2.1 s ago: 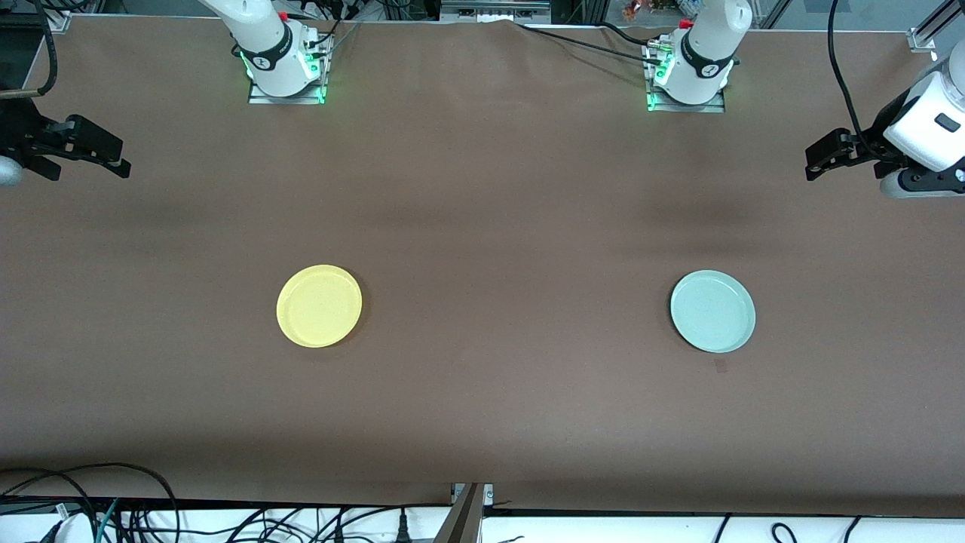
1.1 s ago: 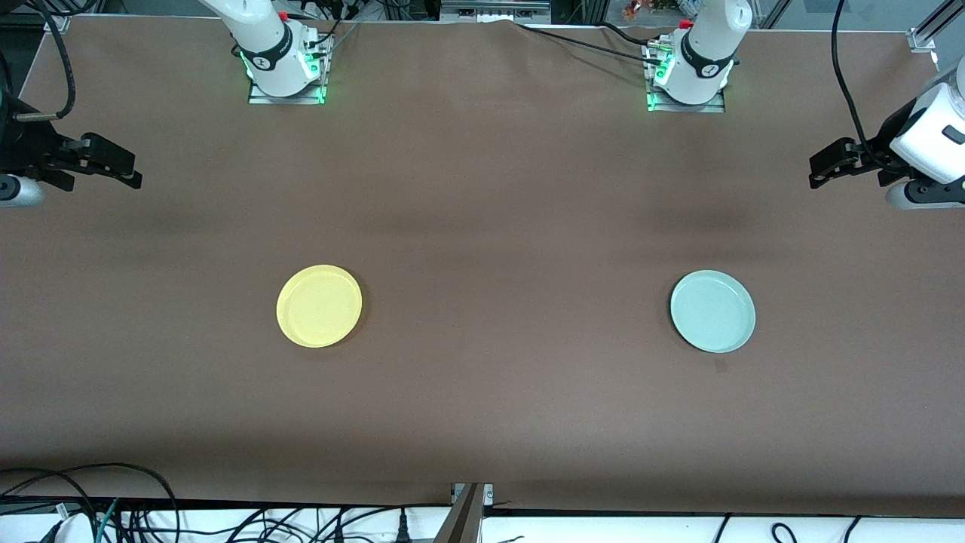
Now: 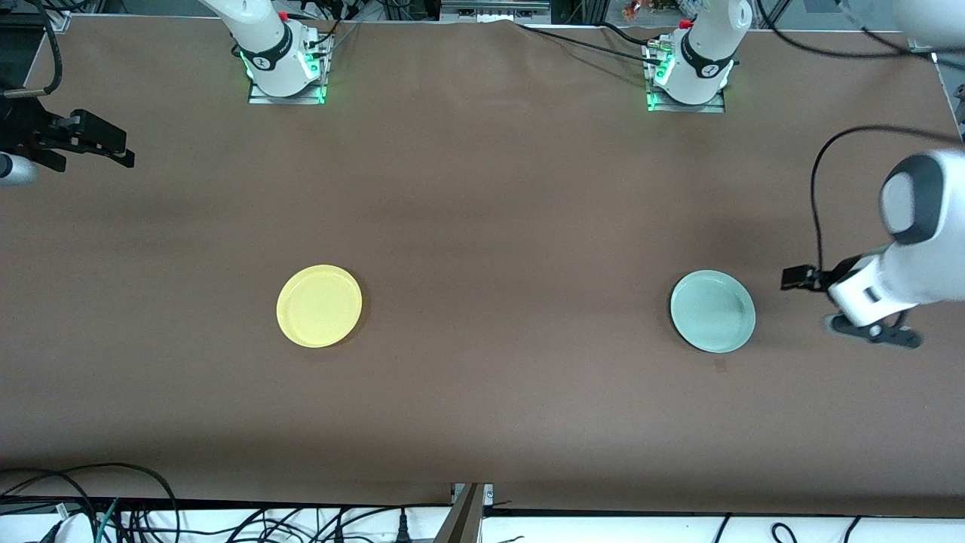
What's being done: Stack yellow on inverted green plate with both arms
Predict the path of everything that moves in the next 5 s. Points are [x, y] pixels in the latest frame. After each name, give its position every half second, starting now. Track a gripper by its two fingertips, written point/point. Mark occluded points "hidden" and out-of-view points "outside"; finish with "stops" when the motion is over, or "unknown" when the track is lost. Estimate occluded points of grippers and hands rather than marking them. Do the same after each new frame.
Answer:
pale green plate: [712, 311] [712, 311] [712, 311] [712, 311] [706, 315] [680, 317] [649, 317] [587, 295] [540, 277] [525, 266] [494, 255]
robot's left gripper: [786, 283]/[836, 294] [738, 312]/[775, 335] [738, 322]/[767, 345] [742, 334]/[747, 339] [741, 345]/[742, 346] [699, 345]/[700, 347] [662, 343]/[663, 344] [605, 308]/[606, 309] [551, 275]/[552, 275] [530, 256]/[531, 256] [468, 246]/[487, 249]
robot's right gripper: [66, 165]/[129, 161] [65, 165]/[128, 161] [62, 165]/[124, 162] [65, 170]/[126, 168] [59, 170]/[119, 169] [69, 173]/[128, 170] [81, 184]/[137, 179] [87, 188]/[142, 179] [93, 193]/[147, 185] stops

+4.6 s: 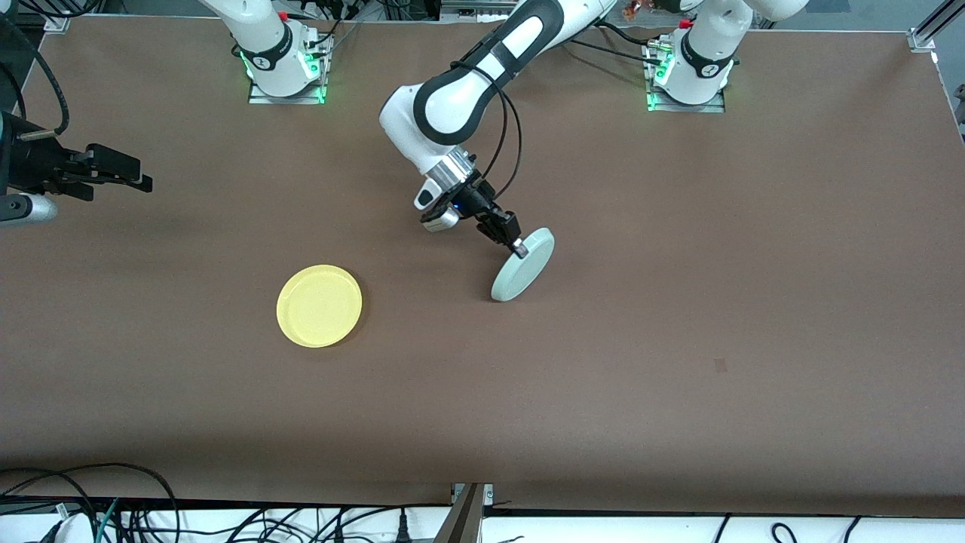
pale green plate: [522, 264] [491, 255] [498, 265] stops
yellow plate: [320, 306] [320, 306] [320, 306] [320, 306] [320, 306] [320, 306] [330, 309] [356, 312] [432, 299] [482, 276] [492, 262]
robot's left gripper: [522, 255]/[523, 255] [456, 245]/[483, 248] [437, 280]/[480, 280] [551, 327]/[600, 323] [667, 292]/[723, 293] [809, 247]/[873, 244] [844, 206]/[906, 199] [804, 188]/[866, 185] [801, 186]/[863, 183] [795, 181]/[858, 179] [791, 180]/[855, 179]
robot's right gripper: [94, 194]/[148, 186] [94, 194]/[148, 186] [98, 198]/[151, 191] [171, 272]/[216, 269] [221, 309]/[262, 306] [256, 317]/[292, 316] [276, 313]/[292, 312] [311, 310]/[312, 310] [387, 300]/[388, 300] [452, 257]/[453, 257] [457, 249]/[458, 250]

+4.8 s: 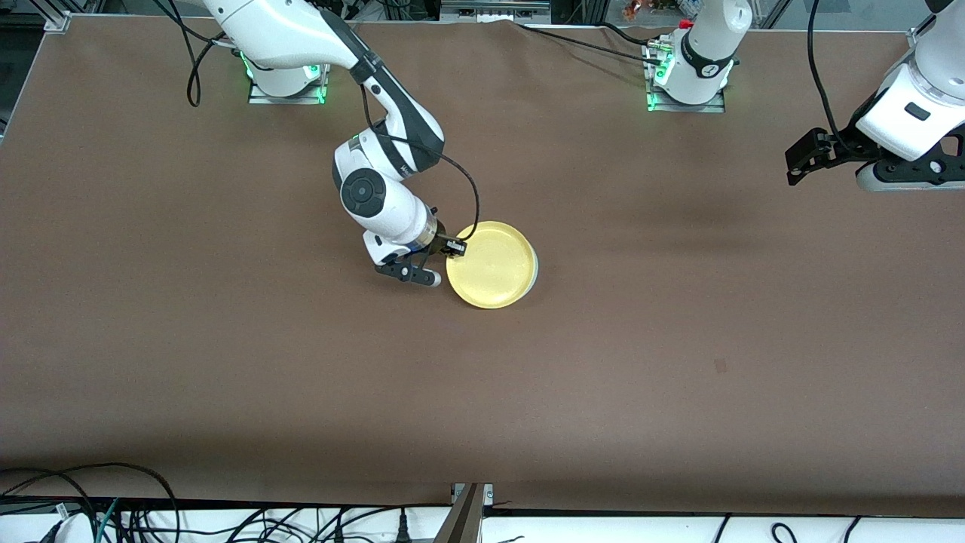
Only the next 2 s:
robot's right gripper: [451, 254]/[452, 255] [462, 244]/[463, 245] [461, 244]/[463, 244] [451, 244]/[475, 249] [373, 251]/[412, 265]

